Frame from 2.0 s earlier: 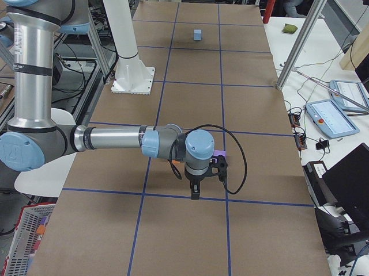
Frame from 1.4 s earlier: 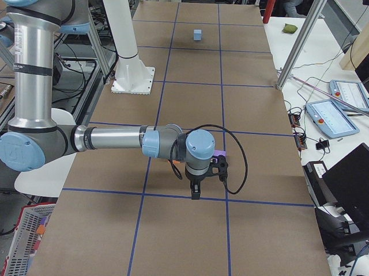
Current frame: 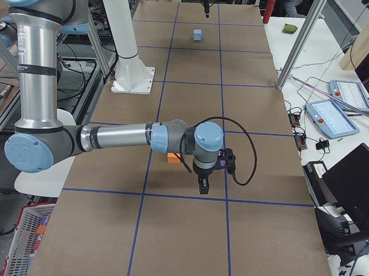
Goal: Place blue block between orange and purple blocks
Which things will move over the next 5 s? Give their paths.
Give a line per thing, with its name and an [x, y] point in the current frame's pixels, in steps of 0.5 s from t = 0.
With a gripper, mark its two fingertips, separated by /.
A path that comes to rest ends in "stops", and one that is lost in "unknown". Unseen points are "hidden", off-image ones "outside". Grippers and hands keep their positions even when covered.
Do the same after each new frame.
light blue block: [197, 35] [197, 35] [197, 35] [197, 35] [197, 35] [198, 34] [199, 33] [202, 51] [205, 69] [203, 78] [202, 81]
left gripper: [208, 18]/[208, 16] [203, 26]/[203, 23] [199, 32]/[199, 29] [198, 34]/[198, 31] [198, 37]/[198, 33] [198, 37]/[198, 33] [199, 36]/[199, 32] [202, 55]/[202, 50] [205, 72]/[205, 67] [203, 81]/[203, 76] [205, 73]/[205, 68]
right gripper: [204, 194]/[204, 187] [204, 194]/[204, 187] [205, 194]/[205, 187] [205, 194]/[205, 187] [205, 194]/[205, 187] [206, 193]/[206, 187] [207, 192]/[207, 186] [208, 190]/[208, 184] [209, 188]/[209, 182] [211, 177]/[211, 171] [212, 155]/[212, 149]

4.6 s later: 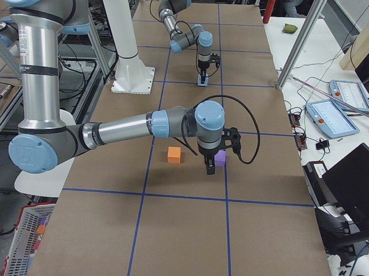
light blue block: [202, 81] [202, 81] [202, 81] [202, 81] [202, 81] [202, 81] [202, 81] [202, 81] [202, 81] [205, 78] [207, 75]
left gripper: [203, 83]/[203, 78] [205, 69]/[205, 64] [208, 54]/[208, 50] [211, 40]/[211, 36] [216, 30]/[216, 26] [215, 25]/[215, 22] [215, 24]/[215, 21] [215, 24]/[215, 21] [215, 24]/[215, 21] outside outside
right gripper: [211, 174]/[211, 168] [213, 146]/[213, 141] [214, 118]/[214, 113] [213, 92]/[213, 87] [204, 74]/[204, 70] [203, 78]/[203, 74] [203, 81]/[203, 76] [203, 82]/[203, 77] [203, 84]/[203, 79] [205, 82]/[205, 76] [207, 78]/[207, 73]

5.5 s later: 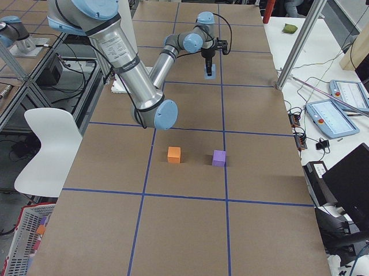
light blue block: [210, 72] [209, 100] [208, 129] [205, 151] [200, 154] [196, 156] [196, 156] [196, 156] [196, 156] hidden hidden
right gripper: [209, 75]/[209, 70] [209, 104]/[209, 99] [208, 133]/[208, 127] [206, 155]/[206, 149] [201, 158]/[201, 152] [197, 161]/[198, 154] [198, 161]/[198, 154] [198, 161]/[199, 154] [199, 166]/[199, 159] [199, 180]/[199, 173] [198, 194]/[199, 187]

